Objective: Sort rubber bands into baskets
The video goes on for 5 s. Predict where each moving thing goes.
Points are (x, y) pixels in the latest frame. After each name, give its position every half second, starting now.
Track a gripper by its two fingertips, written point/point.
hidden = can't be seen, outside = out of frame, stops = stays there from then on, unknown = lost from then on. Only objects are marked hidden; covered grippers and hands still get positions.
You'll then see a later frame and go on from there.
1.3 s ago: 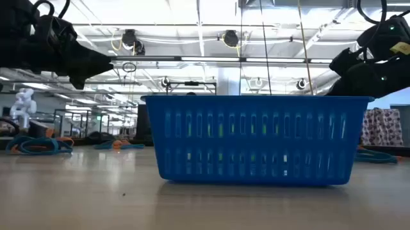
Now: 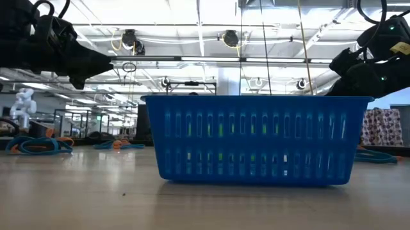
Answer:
robot's left gripper: (112, 67)/(110, 61) (112, 67)/(110, 61) (112, 67)/(110, 61) (112, 67)/(110, 61) (112, 67)/(110, 61) (113, 67)/(110, 60) (109, 63)/(105, 54) (103, 63)/(96, 53) (118, 69)/(113, 61) (120, 82)/(117, 75) (124, 66)/(120, 60)
robot's right gripper: (306, 109)/(306, 109) (306, 109)/(306, 109) (306, 109)/(306, 109) (306, 109)/(306, 109) (306, 109)/(306, 109) (306, 109)/(306, 109) (299, 86)/(299, 86) (287, 84)/(287, 84) (265, 102)/(266, 103) (264, 135)/(267, 135) (259, 150)/(262, 150)

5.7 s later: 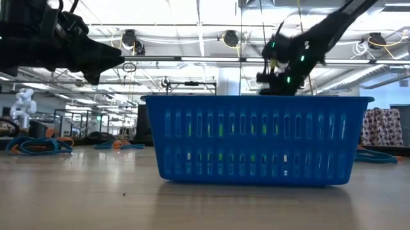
blue rubber band: (372, 157) (372, 157) (372, 157) (372, 157) (372, 157) (372, 157) (372, 157) (372, 157) (350, 149) (350, 133) (365, 148)
robot's left gripper: (124, 61)/(121, 54) (118, 55)/(111, 46) (125, 52)/(119, 45) (135, 65)/(131, 62) (136, 59)/(132, 55) stops
robot's right gripper: (261, 120)/(261, 120) (233, 93)/(233, 93) (230, 106)/(231, 107) (230, 107)/(231, 107) (235, 103)/(236, 105) (316, 118)/(317, 118) (334, 144)/(335, 142) (336, 158)/(336, 155) (311, 145)/(311, 145) (327, 125)/(327, 125) (336, 128)/(336, 127)

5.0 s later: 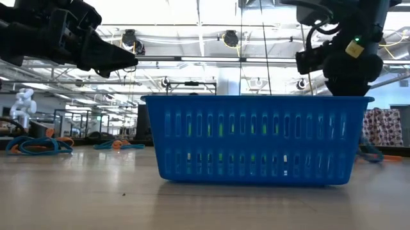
blue rubber band: (365, 148) (359, 157) (359, 157) (348, 147) (292, 95) (246, 76) hidden hidden hidden hidden hidden
robot's left gripper: (138, 61)/(134, 57) (138, 61)/(134, 57) (138, 61)/(134, 57) (138, 60)/(134, 56) (138, 60)/(134, 56) (136, 71)/(132, 67) (131, 84)/(127, 81) (124, 95)/(122, 90) (107, 96)/(112, 98) (96, 97)/(102, 100) (97, 97)/(103, 100)
robot's right gripper: (336, 128)/(336, 127) (336, 130)/(336, 130) (349, 160)/(345, 156) (334, 153)/(334, 153) (303, 98)/(303, 98) (224, 62)/(224, 62) (221, 92)/(223, 94) (186, 48)/(189, 53) (100, 87)/(107, 89) (54, 120)/(62, 121) (45, 114)/(64, 119)

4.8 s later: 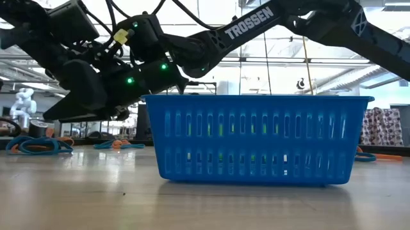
blue rubber band: (37, 146) (36, 147) (36, 147) (35, 147) (35, 147) (35, 147) (32, 147) (64, 122) (120, 79) hidden hidden
robot's left gripper: (96, 97)/(102, 100) (99, 95)/(105, 99) (100, 96)/(106, 99) (101, 98)/(107, 101) (102, 99)/(107, 102) (102, 99)/(107, 102) (102, 99)/(107, 102) (101, 100)/(106, 103) (101, 102)/(106, 105) (103, 106)/(108, 108) (106, 105)/(111, 107)
robot's right gripper: (49, 112)/(62, 115) (44, 141)/(63, 143) (51, 144)/(61, 145) (75, 104)/(76, 104) (56, 123)/(69, 125) (48, 132)/(67, 134) (49, 144)/(59, 144) (60, 116)/(61, 116) (114, 76)/(114, 76) (223, 87)/(223, 87) (231, 92)/(231, 92)

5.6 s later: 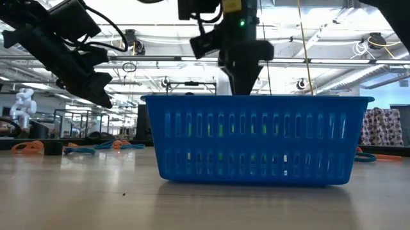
robot's left gripper: (106, 105)/(111, 107) (104, 110)/(109, 111) (112, 103)/(118, 104) (114, 102)/(119, 103) (114, 102)/(119, 103) (114, 102)/(119, 103) (114, 102)/(119, 103) (116, 100)/(121, 101) (116, 100)/(121, 101) (116, 100)/(121, 101) (99, 98)/(105, 101)
robot's right gripper: (243, 104)/(240, 101) (244, 96)/(247, 96) (260, 134)/(265, 134) (262, 139)/(267, 140) (263, 154)/(267, 154) (259, 120)/(259, 120) (252, 88)/(252, 88) (237, 94)/(237, 94) (239, 110)/(239, 111) (230, 95)/(233, 101) (182, 85)/(187, 88)

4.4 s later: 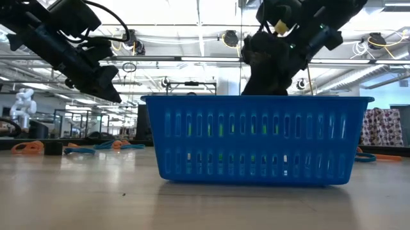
blue rubber band: (103, 147) (103, 147) (103, 147) (103, 147) (103, 147) (97, 148) (120, 111) (157, 93) (195, 75) hidden hidden
robot's left gripper: (116, 100)/(121, 101) (106, 99)/(112, 101) (92, 94)/(99, 97) (81, 93)/(88, 97) (84, 93)/(91, 97) (92, 93)/(99, 96) (96, 102)/(102, 105) (118, 108)/(122, 108) (136, 105)/(139, 105) (134, 110)/(136, 111) (138, 106)/(140, 106)
robot's right gripper: (237, 105)/(239, 110) (195, 76)/(200, 80) (122, 115)/(128, 116) (101, 133)/(108, 133) (106, 144)/(113, 144) (107, 148)/(107, 148) (135, 106)/(135, 106) (216, 49)/(216, 49) (218, 56)/(218, 56) (231, 74)/(231, 74) (241, 96)/(241, 96)

